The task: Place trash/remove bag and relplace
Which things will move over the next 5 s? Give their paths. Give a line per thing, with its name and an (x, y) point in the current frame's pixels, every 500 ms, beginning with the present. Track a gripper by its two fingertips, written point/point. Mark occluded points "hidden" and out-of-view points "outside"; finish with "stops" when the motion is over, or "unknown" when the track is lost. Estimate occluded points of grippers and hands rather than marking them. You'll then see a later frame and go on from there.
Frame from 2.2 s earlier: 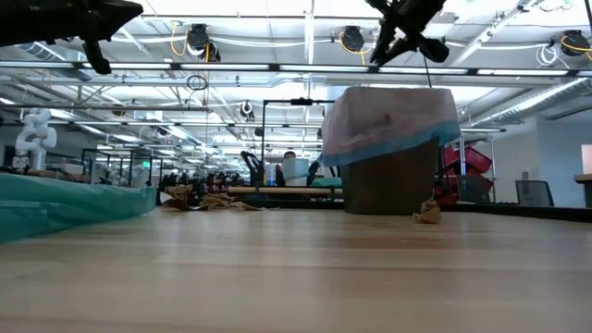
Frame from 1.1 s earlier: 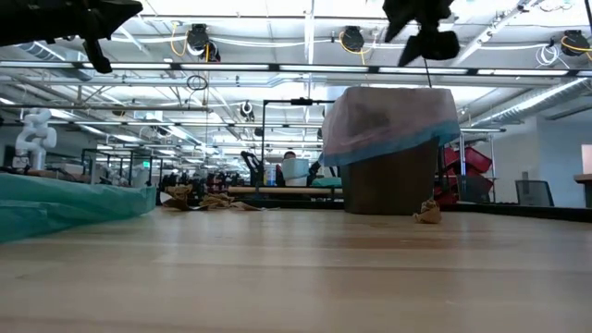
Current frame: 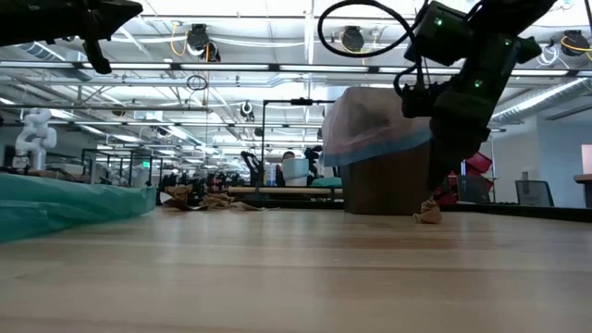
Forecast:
crumpled brown paper ball: (427, 213) (410, 200) (334, 109) (339, 66) hidden hidden hidden hidden hidden hidden hidden
robot's left gripper: (145, 6)/(145, 6) (147, 8)/(147, 8) (147, 9)/(147, 9) outside (200, 23)/(200, 23) (207, 98)/(207, 98) (218, 150)/(218, 151) (229, 184)/(227, 188) (245, 197)/(245, 201) (245, 207)/(245, 207) (258, 130)/(258, 130)
robot's right gripper: (429, 187)/(430, 190) (426, 223)/(429, 222) (335, 112)/(335, 113) (356, 81)/(356, 81) (371, 98)/(380, 101) (357, 76)/(374, 89) outside/(358, 9) outside stops

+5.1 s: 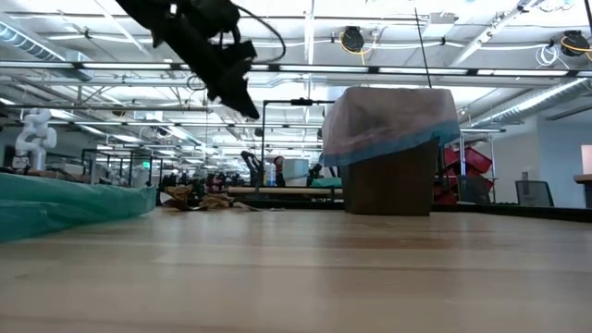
white paper scrap: (255, 206) (255, 206) (255, 206) (255, 205) (257, 204) (261, 206) (260, 206) (260, 206) (260, 206) (258, 206) (271, 167)
robot's left gripper: (258, 117)/(258, 117) (244, 167)/(243, 170) (242, 199)/(239, 206) (239, 206)/(236, 213) (238, 209)/(238, 209) (258, 137)/(258, 137) (255, 103)/(255, 103) (254, 173)/(252, 179) (251, 205)/(248, 211) (257, 203)/(256, 207) (261, 179)/(261, 179)

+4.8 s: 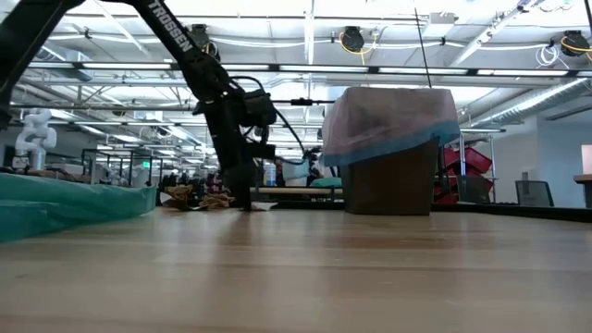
white paper scrap: (256, 205) (293, 110) (316, 34) hidden hidden (358, 34) (381, 76) hidden hidden hidden hidden
robot's left gripper: (250, 208)/(250, 208) (283, 92)/(283, 92) (310, 19)/(310, 19) outside outside (318, 9)/outside (248, 118)/(253, 114) (209, 177)/(213, 179) (206, 205)/(210, 207) (235, 161)/(235, 161) (228, 163)/(230, 163)
robot's right gripper: outside outside outside outside/(361, 9) outside (369, 23)/(369, 23) (378, 73)/(379, 73) (369, 67)/(382, 76) (368, 49)/(383, 61) (360, 28)/(372, 41) (359, 17)/(370, 31)

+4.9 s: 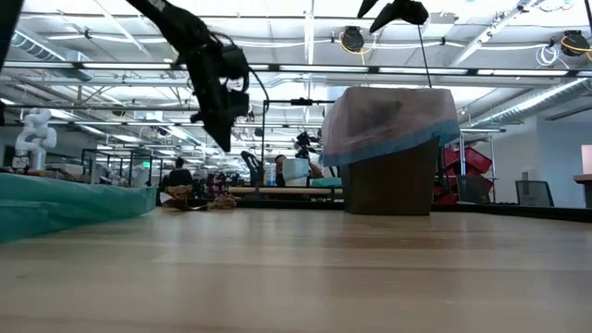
crumpled brown paper: (222, 202) (222, 202) (223, 199) (241, 159) (266, 64) (273, 43) (287, 56) hidden hidden hidden hidden
crumpled brown paper: (179, 194) (179, 194) (179, 194) (179, 194) (179, 194) (179, 194) (179, 194) (179, 194) (179, 194) (179, 194) (198, 163)
trash bin with bag liner: (389, 151) (389, 151) (389, 151) (389, 151) (389, 151) (344, 149) (322, 148) (314, 147) stops
robot's left gripper: (229, 151)/(229, 151) (221, 198)/(227, 200) (222, 209)/(225, 210) (247, 162)/(247, 162) (272, 58)/(272, 58) (278, 35)/(278, 35) (289, 38)/(290, 36) (297, 76)/(303, 62) (209, 114)/(215, 117) (170, 173)/(177, 176) (165, 208)/(172, 211)
robot's right gripper: (359, 17)/(370, 31) (357, 14)/(369, 29) (357, 14)/(369, 29) (363, 22)/(376, 35) (427, 78)/(436, 78) (399, 127)/(399, 127) (374, 112)/(374, 112) (359, 62)/(359, 62) (357, 33)/(357, 33) (355, 30)/(355, 30) (354, 28)/(354, 28)

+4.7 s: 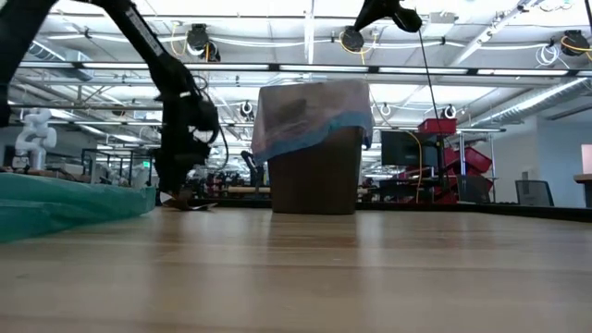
crumpled brown paper: (179, 194) (211, 141) (242, 89) (275, 51) (308, 69) hidden hidden hidden hidden hidden hidden
robot's left gripper: (169, 192)/(176, 195) (184, 199)/(185, 200) (217, 122)/(217, 122) (273, 42)/(273, 42) (302, 79)/(304, 75) (276, 72)/(281, 64) (205, 96)/(205, 96) (167, 151)/(167, 151) (168, 182)/(177, 180) (160, 201)/(170, 200) (173, 199)/(173, 199)
robot's right gripper: (355, 29)/(355, 30) (353, 27)/(353, 27) (352, 27)/(352, 27) (346, 20)/(346, 20) (344, 17)/(344, 17) (342, 14)/(342, 14) (345, 18)/(345, 18) (346, 18)/(346, 18) (345, 16)/(345, 16) (342, 11)/(342, 11) (341, 10)/(341, 10)

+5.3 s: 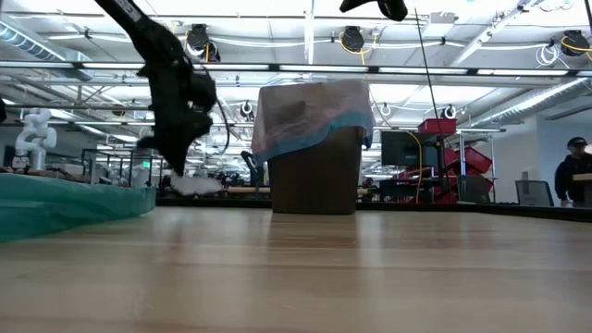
flat white and dark wrapper: (195, 184) (243, 62) hidden hidden hidden hidden hidden hidden hidden hidden hidden
robot's left gripper: (181, 174)/(181, 174) (234, 62)/(234, 62) (296, 42)/(296, 42) (316, 69)/(319, 60) (239, 69)/(241, 67) (175, 82)/(175, 82) (124, 158)/(125, 158) (127, 166)/(131, 166) (113, 193)/(114, 195) (97, 215)/(98, 217) (142, 170)/(142, 170)
robot's right gripper: (341, 10)/(341, 10) (342, 14)/(342, 14) (339, 11)/(339, 11) (339, 10)/(340, 12) (338, 9)/(342, 15) (344, 18)/(348, 24) (342, 19)/(346, 25) (339, 13)/(343, 19) (334, 4)/(338, 11) stops

